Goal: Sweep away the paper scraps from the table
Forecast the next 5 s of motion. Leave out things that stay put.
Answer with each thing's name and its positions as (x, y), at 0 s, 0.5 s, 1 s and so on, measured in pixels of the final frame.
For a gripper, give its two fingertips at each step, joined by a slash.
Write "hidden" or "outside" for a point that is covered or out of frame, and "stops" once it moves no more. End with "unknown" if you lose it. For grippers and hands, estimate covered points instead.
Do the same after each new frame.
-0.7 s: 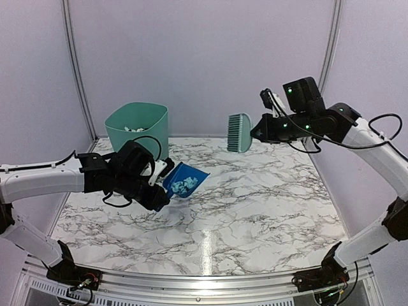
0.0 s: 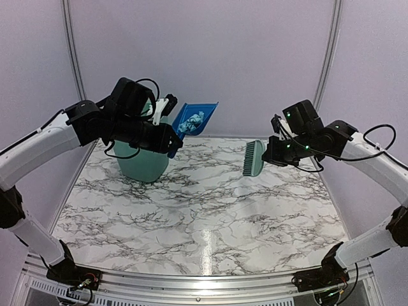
blue dustpan: (191, 122) (178, 105) (163, 93) (154, 87) (150, 80) (146, 71) (146, 77) (154, 121) (170, 194) (173, 211) (173, 211)
green hand brush: (257, 158) (257, 159) (255, 162) (252, 165) (252, 165) (254, 165) (254, 162) (250, 153) (245, 174) (243, 196) (243, 206)
light blue paper scraps: (191, 122) (175, 105) (159, 94) (150, 88) (140, 100) (131, 126) hidden hidden hidden hidden hidden
robot's left gripper: (177, 144)/(180, 145) (167, 128)/(170, 128) (156, 112)/(158, 110) (148, 106)/(150, 104) (145, 103)/(147, 100) (146, 87)/(147, 84) (138, 81)/(139, 78) (147, 147)/(150, 145) (159, 210)/(163, 210) (163, 227)/(166, 227) (163, 229)/(166, 230)
robot's right gripper: (263, 157)/(264, 157) (264, 159)/(265, 159) (262, 160)/(263, 160) (258, 164)/(259, 164) (258, 164)/(259, 164) (261, 163)/(261, 164) (263, 164)/(263, 164) (258, 150)/(259, 151) (253, 172)/(254, 172) (252, 196)/(252, 196) (252, 208)/(256, 210)

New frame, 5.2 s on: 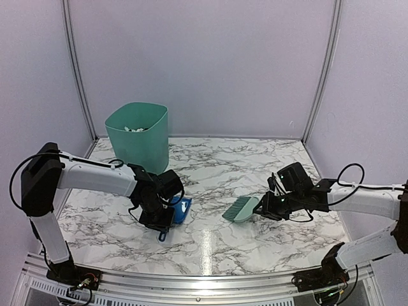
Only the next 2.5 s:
robot's left gripper: (163, 230)/(168, 231) (163, 232)/(169, 233) (157, 229)/(174, 230) (150, 207)/(177, 207) (115, 159)/(143, 160) (89, 156)/(117, 156)
robot's right gripper: (254, 211)/(260, 213) (255, 220)/(264, 222) (255, 221)/(268, 225) (253, 179)/(274, 185) (269, 140)/(292, 146) (278, 131)/(300, 137)

